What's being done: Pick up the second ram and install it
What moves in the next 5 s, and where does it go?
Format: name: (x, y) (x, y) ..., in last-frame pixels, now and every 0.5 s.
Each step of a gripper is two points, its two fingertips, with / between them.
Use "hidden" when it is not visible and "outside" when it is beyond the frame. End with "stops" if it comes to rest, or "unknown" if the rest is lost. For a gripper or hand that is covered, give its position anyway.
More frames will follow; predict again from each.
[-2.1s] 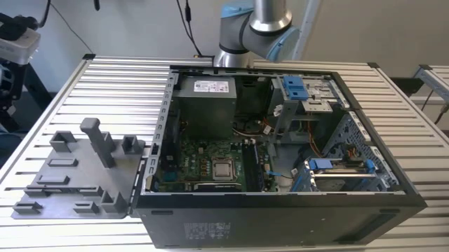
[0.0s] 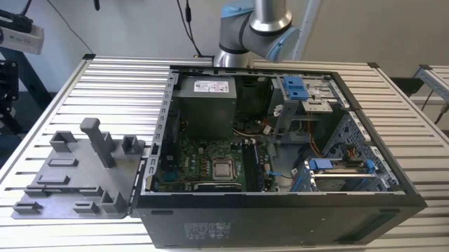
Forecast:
gripper: (14, 136)/(13, 136) (14, 136)/(14, 137) (16, 135)/(15, 136) (19, 133)/(19, 133) (19, 133)/(19, 134) (19, 134)/(19, 134) (19, 134)/(19, 134) (19, 134)/(19, 134) (22, 130)/(17, 138) (23, 127)/(15, 141) (23, 127)/(15, 141)

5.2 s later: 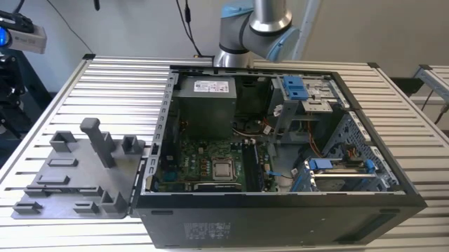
gripper: (23, 127)/(15, 141) (23, 127)/(15, 141) (24, 128)/(15, 141) (27, 131)/(19, 145) (30, 135)/(22, 148) (33, 139)/(26, 152) (37, 142)/(30, 155) (41, 146)/(33, 159) (43, 149)/(36, 162) (46, 152)/(39, 165) (49, 155)/(42, 168)

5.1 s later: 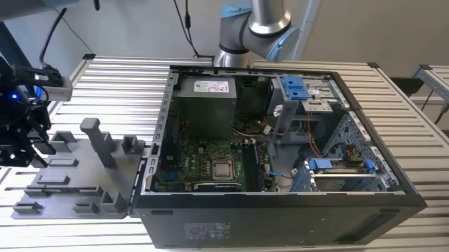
gripper: (49, 155)/(43, 168) (52, 158)/(46, 171) (54, 161)/(48, 174) (56, 164)/(50, 176) (58, 166)/(52, 179) (60, 169)/(54, 181) (61, 173)/(56, 185) (62, 177)/(57, 190) (64, 180)/(59, 192) (65, 183)/(60, 195) (67, 185)/(62, 197)

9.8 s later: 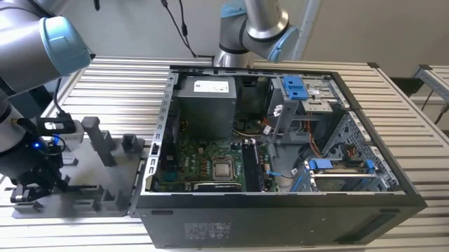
RAM stick: (63, 189) (59, 184) (56, 180) (54, 178) (54, 177) (53, 176) (51, 175) (50, 172) (47, 169) (45, 165) (42, 162)
gripper: (64, 191)/(63, 192) (61, 187)/(60, 189) (55, 182)/(55, 184) (54, 180)/(53, 182) (54, 180)/(53, 182) (53, 178)/(52, 180) (51, 177)/(50, 179) (48, 174)/(47, 176) (45, 171)/(44, 173) (42, 167)/(40, 169) (38, 164)/(37, 166)

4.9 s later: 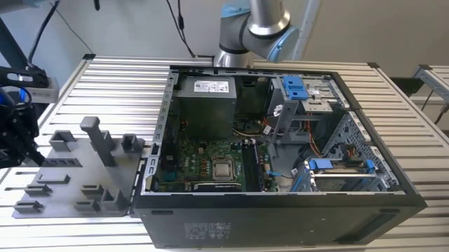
RAM stick: (43, 162) (40, 159) (38, 154) (35, 151) (34, 147) (32, 143) (29, 135) (26, 130) (25, 123) (22, 115) (20, 107)
gripper: (39, 165)/(38, 167) (36, 161)/(35, 164) (31, 157)/(30, 159) (28, 153)/(27, 155) (27, 150)/(26, 152) (24, 145)/(23, 147) (18, 138)/(17, 140) (18, 133)/(16, 135) (16, 126)/(15, 128) (13, 119)/(12, 121) (8, 112)/(6, 114)

